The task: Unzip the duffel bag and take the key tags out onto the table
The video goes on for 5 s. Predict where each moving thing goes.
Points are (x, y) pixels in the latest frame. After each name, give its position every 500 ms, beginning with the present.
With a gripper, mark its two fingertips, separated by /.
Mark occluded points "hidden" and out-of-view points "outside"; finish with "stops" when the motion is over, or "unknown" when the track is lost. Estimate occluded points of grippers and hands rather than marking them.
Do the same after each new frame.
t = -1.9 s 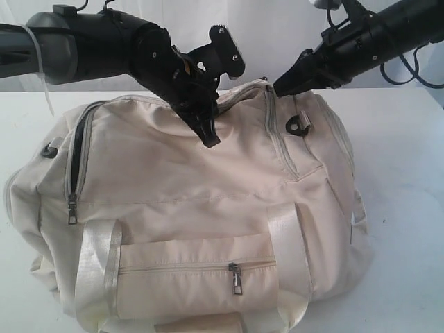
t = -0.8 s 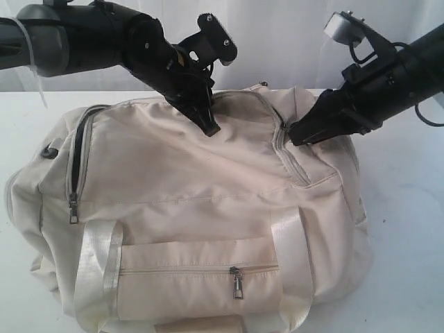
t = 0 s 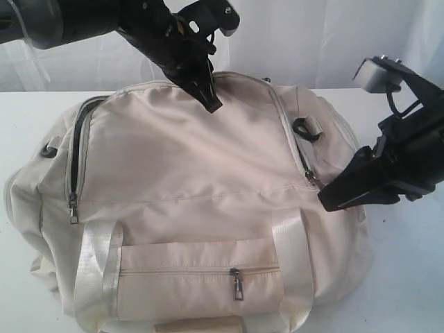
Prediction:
robot's left gripper: (207, 79)/(211, 84) (197, 96)/(201, 100) (143, 71)/(167, 97) (27, 209)/(29, 212) (74, 205)/(77, 207) (77, 202)/(80, 204) (79, 199)/(81, 200) (79, 198)/(82, 200) (78, 201)/(81, 203) (88, 205)/(91, 206) (91, 205)/(93, 207)
robot's right gripper: (323, 206)/(336, 201) (322, 202)/(336, 198) (314, 182)/(345, 176) (321, 210)/(350, 202) (309, 109)/(330, 114) (252, 101)/(271, 97) (237, 146)/(273, 130) (249, 169)/(255, 166) (259, 145)/(259, 145) (230, 93)/(257, 85) (224, 112)/(253, 97)

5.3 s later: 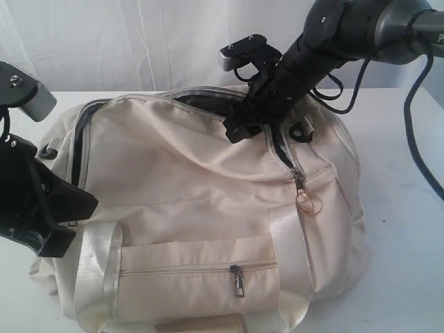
ring of colourful key tags: hidden hidden (162, 178) (162, 178) (162, 178) (161, 174) (158, 154) (185, 133) (327, 114) (415, 130) (409, 173)
robot's left gripper: (91, 205)/(93, 207) (91, 206)/(93, 207) (40, 175)/(43, 177) (43, 180)/(46, 182) outside outside outside outside outside outside outside
robot's right gripper: (228, 139)/(249, 127) (213, 133)/(214, 132) outside (163, 226)/(190, 194) (118, 188)/(144, 160) (134, 196)/(158, 170) (151, 179)/(157, 172) (149, 85)/(153, 81) (323, 38)/(328, 34) (418, 95)/(424, 91) (387, 189)/(392, 186)

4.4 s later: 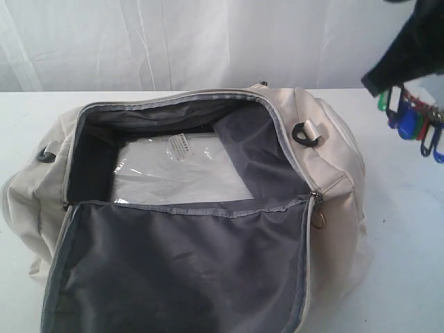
ring of colourful key tags: (416, 121) (410, 164) (403, 207) (398, 241) stops
robot's right gripper: (415, 65)/(421, 61) (397, 180)/(402, 177) (351, 189)/(392, 175) outside outside outside stops

